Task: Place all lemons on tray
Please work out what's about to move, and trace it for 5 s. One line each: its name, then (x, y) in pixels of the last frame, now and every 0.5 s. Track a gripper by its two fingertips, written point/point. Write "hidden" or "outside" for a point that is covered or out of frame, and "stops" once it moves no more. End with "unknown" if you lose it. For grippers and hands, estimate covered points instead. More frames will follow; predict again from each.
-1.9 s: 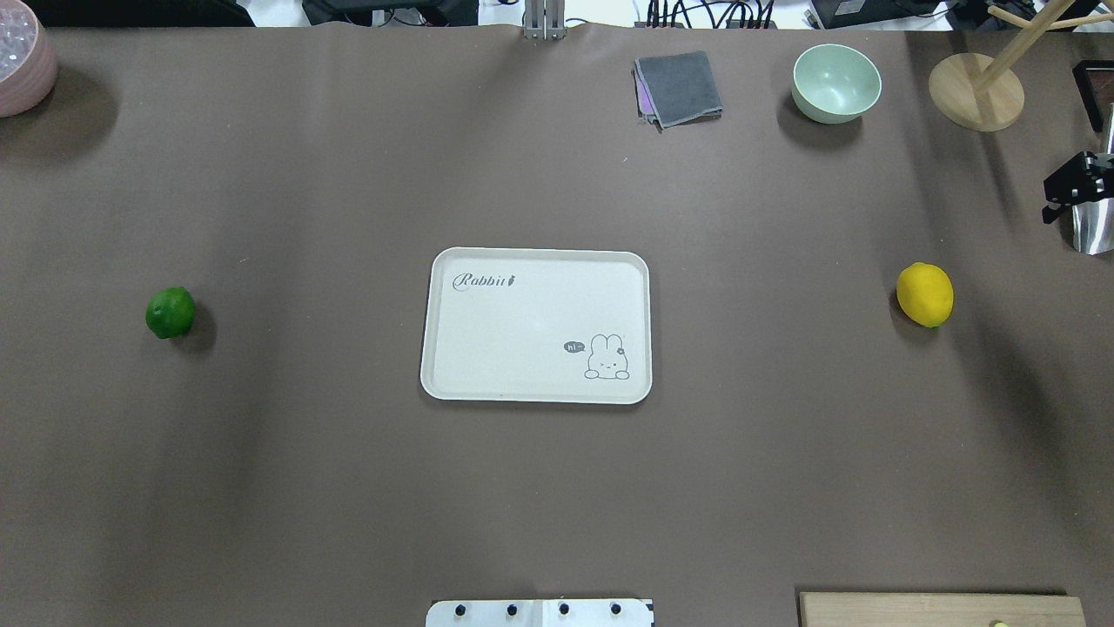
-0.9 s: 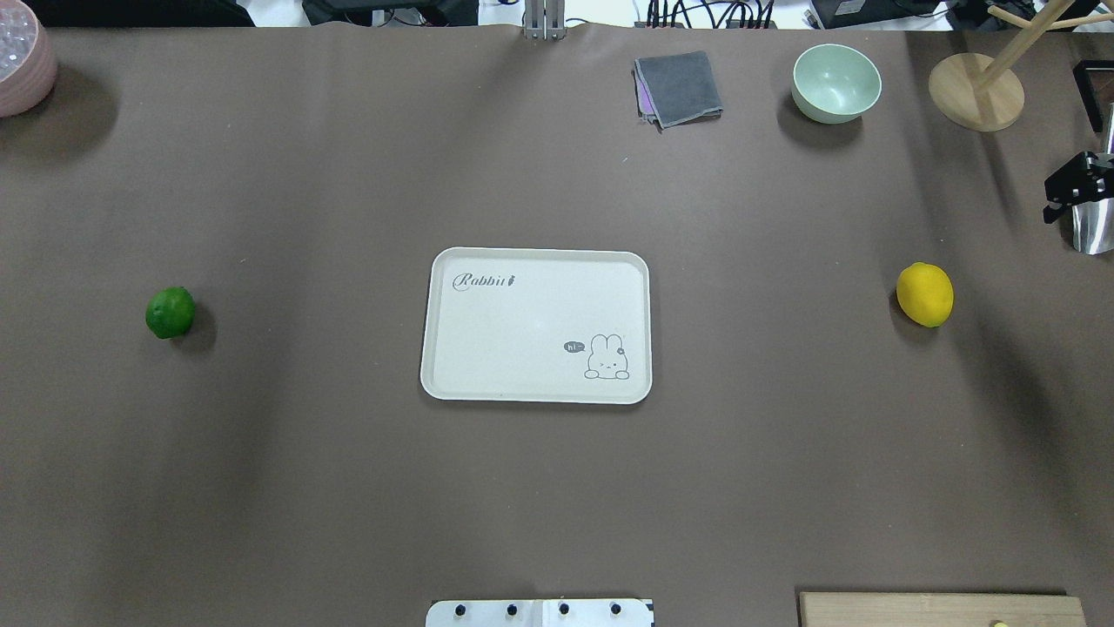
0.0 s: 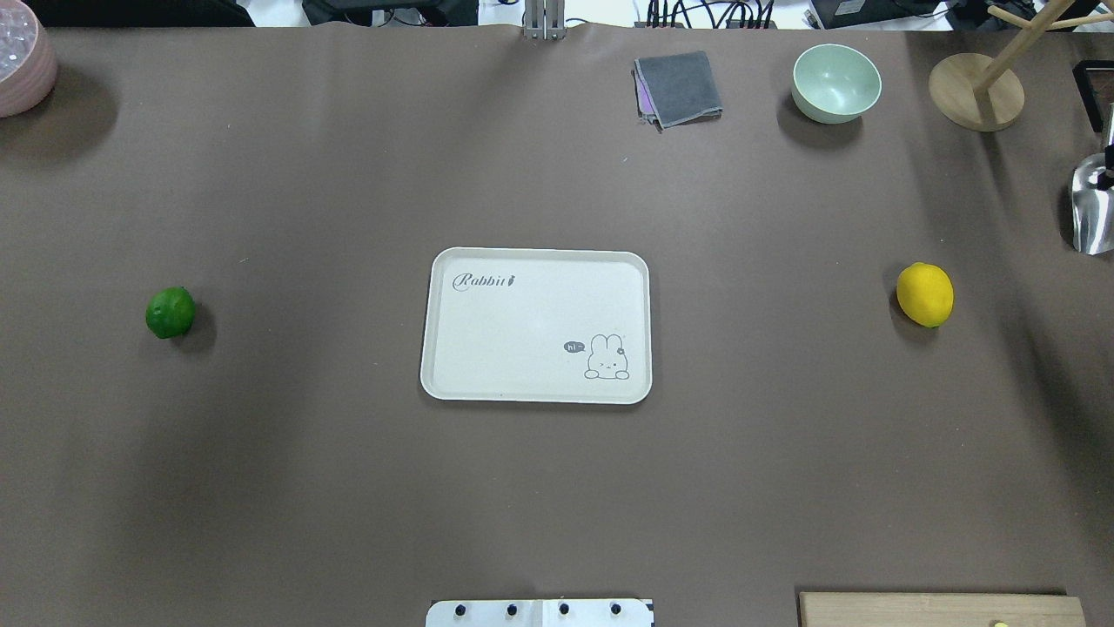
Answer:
green lemon: (171, 313) (171, 313) (171, 313) (171, 313) (171, 313) (171, 313) (168, 316) (171, 317) (172, 313) (166, 277) (193, 229)
yellow lemon: (924, 294) (924, 294) (924, 294) (924, 294) (924, 294) (924, 294) (924, 294) (924, 294) (923, 296) (905, 272) (812, 244)
robot's left gripper: outside outside/(30, 279) (85, 277)/(151, 270) (110, 277)/(172, 274) (131, 281)/(190, 276) (143, 299)/(199, 293) (147, 312)/(187, 307) (159, 314)/(189, 309) (163, 314)/(193, 308) (145, 273)/(178, 269) (179, 222)/(214, 217)
robot's right gripper: (1102, 186)/outside outside (1112, 185)/outside (1018, 196)/(1084, 203) (922, 216)/(983, 222) (903, 247)/(962, 247) (894, 271)/(952, 270) (886, 289)/(944, 287) (890, 303)/(944, 302) (885, 291)/(929, 291) (793, 243)/(839, 244)

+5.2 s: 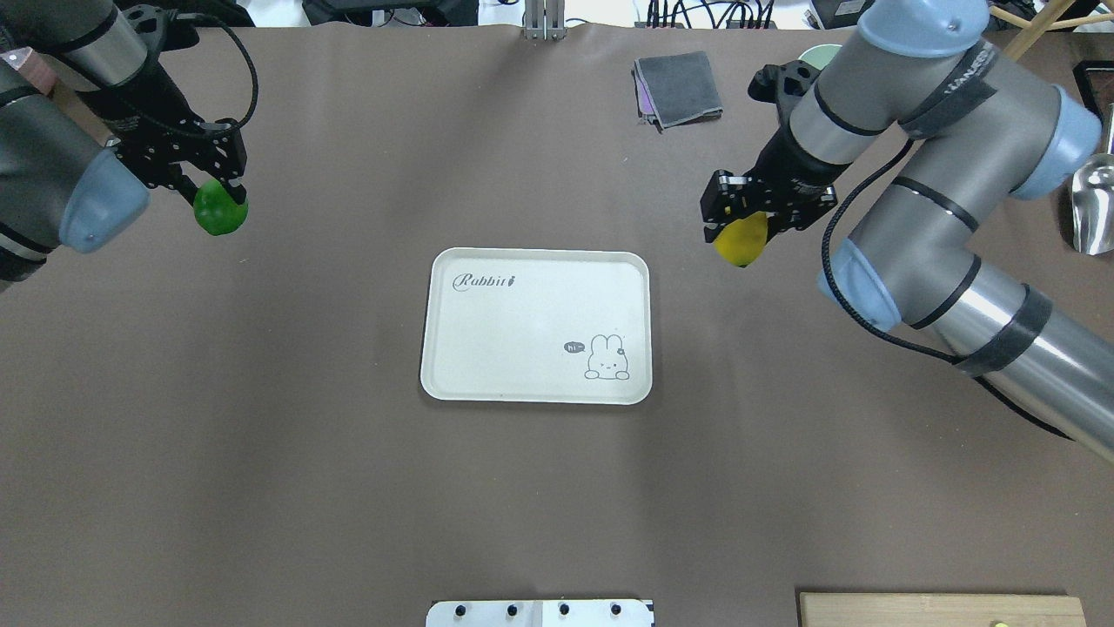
green lemon: (219, 207) (255, 212) (312, 227) (371, 244) (428, 265) (463, 296) (474, 312) stops
yellow lemon: (741, 233) (638, 297) (619, 307) (606, 313) (597, 317) stops
robot's left gripper: (205, 206)/(242, 201) (240, 211)/(277, 206) (294, 226)/(331, 221) (351, 242)/(387, 235) (415, 265)/(450, 257) (448, 297)/(481, 290) (457, 314)/(491, 307) (442, 309)/(503, 296) (406, 258)/(471, 245) (300, 202)/(370, 194) (120, 156)/(191, 153)
robot's right gripper: (710, 242)/(756, 245) (610, 301)/(654, 303) (571, 324)/(614, 326) (568, 316)/(628, 320) (685, 213)/(748, 228) (871, 163)/(935, 176) (1039, 182)/(1111, 175) outside outside outside outside

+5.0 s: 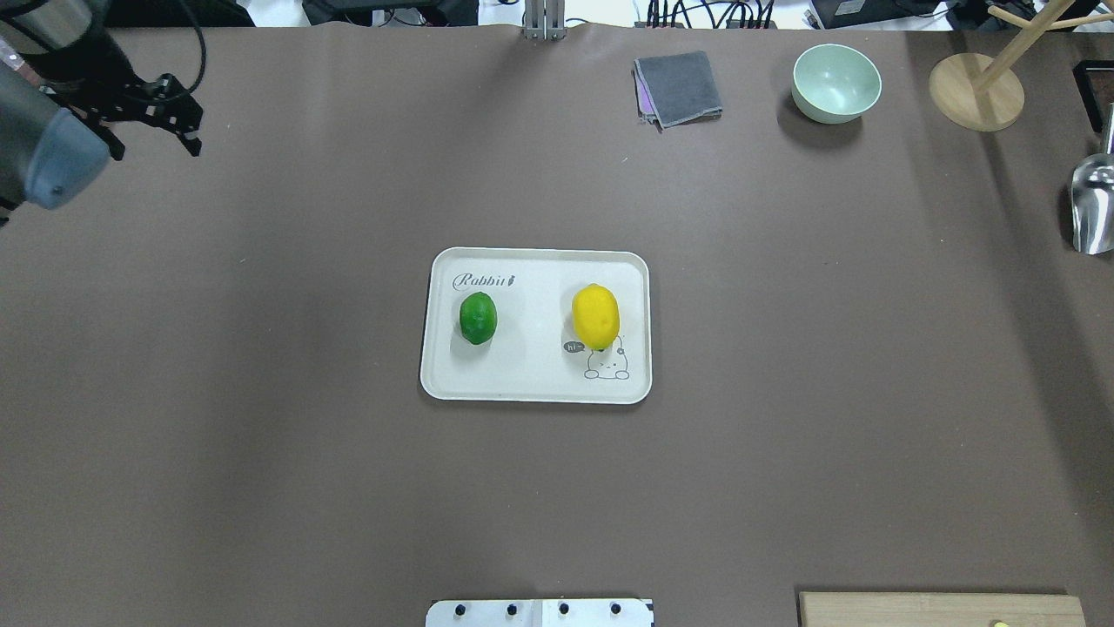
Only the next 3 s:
robot's left gripper: (127, 157)/(198, 154) outside/(61, 144) outside outside outside outside outside

